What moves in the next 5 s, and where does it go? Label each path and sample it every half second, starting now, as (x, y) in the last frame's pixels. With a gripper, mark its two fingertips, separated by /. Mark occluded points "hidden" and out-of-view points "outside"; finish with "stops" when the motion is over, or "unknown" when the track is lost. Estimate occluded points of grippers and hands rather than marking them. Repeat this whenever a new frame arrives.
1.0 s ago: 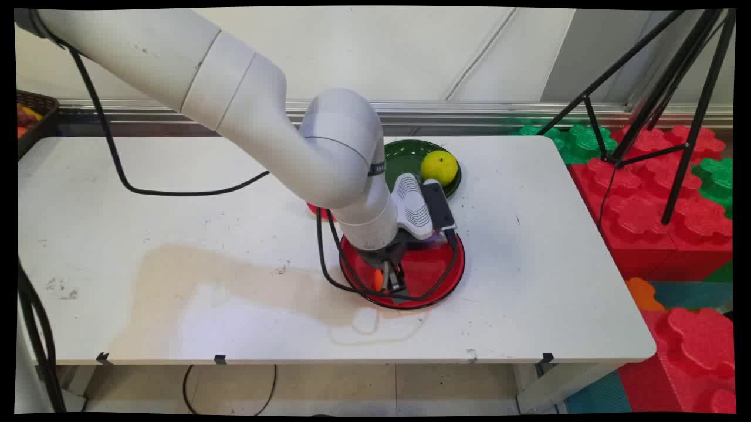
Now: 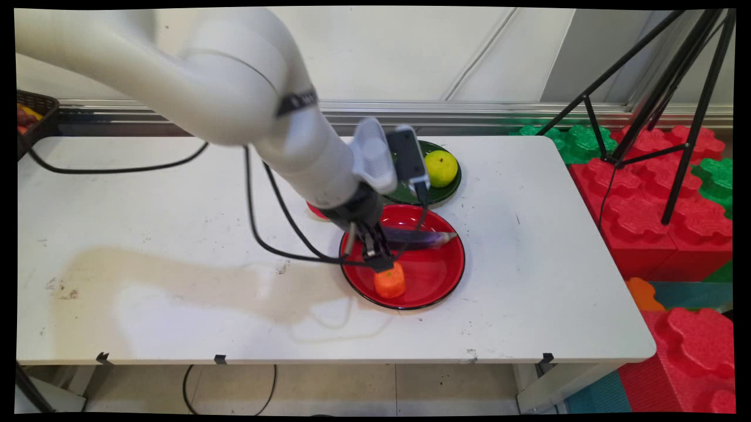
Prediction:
purple eggplant: (402, 239) (402, 239) (402, 239) (402, 239) (402, 239) (402, 239) (402, 239) (401, 235) (403, 207) (412, 167) (414, 135)
black robot gripper: (383, 268)/(378, 238) (378, 242)/(374, 214) (391, 234)/(386, 205) (401, 245)/(397, 216) (408, 251)/(404, 221) (408, 255)/(405, 226) (407, 257)/(405, 230) (406, 248)/(405, 229) (409, 220)/(407, 202) (422, 178)/(417, 161) (428, 145)/(421, 129)

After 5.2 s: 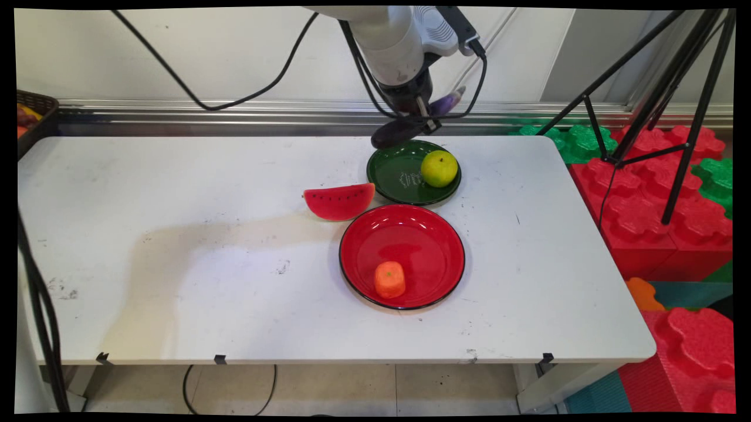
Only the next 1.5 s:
purple eggplant: (414, 122) (412, 123) (410, 133) (408, 144)
black robot gripper: (431, 131)/(422, 116) (428, 130)/(418, 117) (427, 137)/(415, 126) (423, 146)/(412, 136)

